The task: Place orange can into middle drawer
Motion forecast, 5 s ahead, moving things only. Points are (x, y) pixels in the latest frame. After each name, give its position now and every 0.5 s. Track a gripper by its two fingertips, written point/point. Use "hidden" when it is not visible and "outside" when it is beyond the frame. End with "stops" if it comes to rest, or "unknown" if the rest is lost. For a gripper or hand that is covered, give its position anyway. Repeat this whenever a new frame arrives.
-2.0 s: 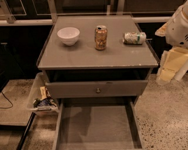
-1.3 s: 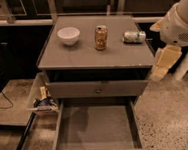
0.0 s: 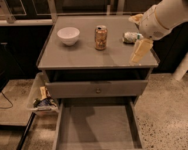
robot gripper: (132, 63)/(129, 19) (126, 61)/(127, 21) (120, 59)/(125, 22) (115, 56)/(120, 25) (110, 54)/(114, 28) (107, 52)/(110, 28) (104, 51)/(108, 29) (102, 47)/(105, 32) (100, 44)/(103, 35) stops

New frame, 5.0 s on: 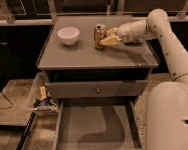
orange soda can: (100, 36) (103, 37) (111, 45) (120, 57) (129, 69) (133, 77) (132, 87) (127, 105) (124, 115) (124, 115) (122, 115)
robot gripper: (100, 42)/(103, 33) (104, 44)/(107, 33) (111, 53)/(115, 41) (120, 66)/(125, 52) (129, 79)/(135, 64) (133, 88)/(139, 73) (133, 97)/(138, 83) (127, 113)/(131, 100) (124, 122)/(127, 111) (124, 122)/(127, 111) (122, 123)/(125, 112)

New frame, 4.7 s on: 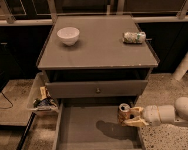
orange soda can: (124, 115) (120, 116) (117, 117) (113, 118) (108, 120) (104, 121) (104, 121) (104, 122) (103, 124) stops
robot gripper: (124, 122)/(127, 110) (120, 123)/(124, 112) (117, 124)/(120, 114) (113, 125)/(116, 116) (108, 127)/(111, 117) (104, 128)/(108, 118) (104, 128)/(107, 119) (104, 129)/(108, 119) (106, 134)/(111, 116) (109, 138)/(114, 111) (116, 139)/(120, 107)

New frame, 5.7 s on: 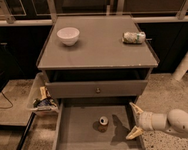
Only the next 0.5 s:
robot gripper: (127, 138)/(130, 103) (134, 139)/(140, 101)

